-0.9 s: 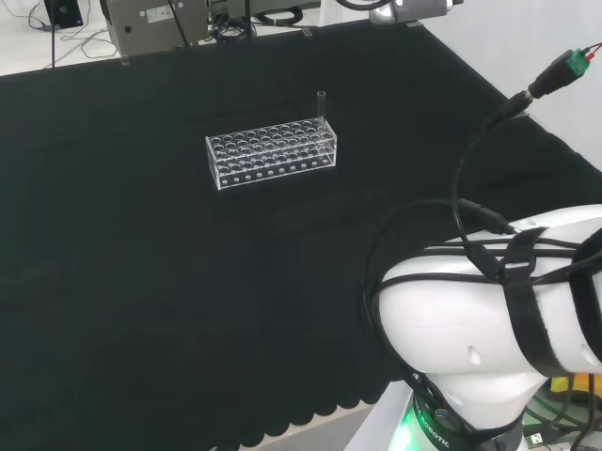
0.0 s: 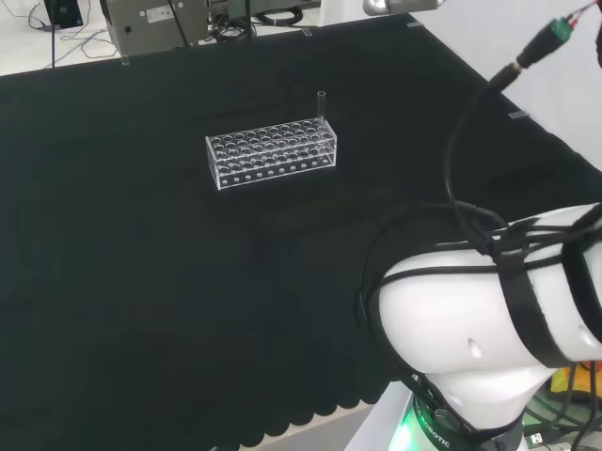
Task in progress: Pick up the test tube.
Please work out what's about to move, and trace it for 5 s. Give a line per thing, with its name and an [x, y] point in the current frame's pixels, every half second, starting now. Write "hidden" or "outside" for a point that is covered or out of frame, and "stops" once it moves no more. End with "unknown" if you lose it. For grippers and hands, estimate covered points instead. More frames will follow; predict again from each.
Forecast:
robot's hand: outside outside outside [286, 16] [281, 32] [284, 56] [306, 72] [319, 84] [321, 96] [320, 100] [314, 107]

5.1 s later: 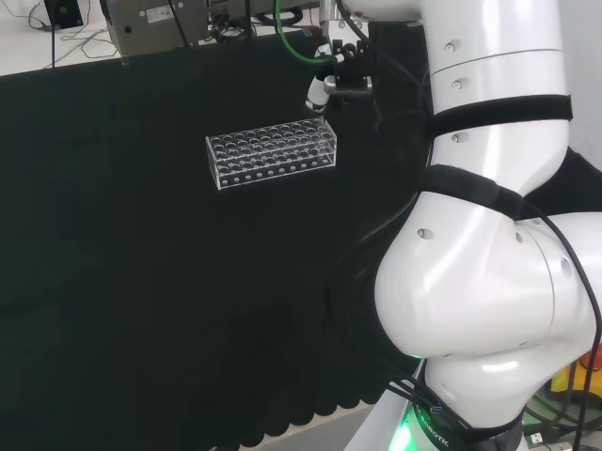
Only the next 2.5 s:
clear test tube: [322, 118] [321, 119] [321, 116] [322, 113] [323, 110] [325, 86]
robot's hand: [311, 109] [309, 111] [310, 106] [315, 99] [315, 91] [316, 63]

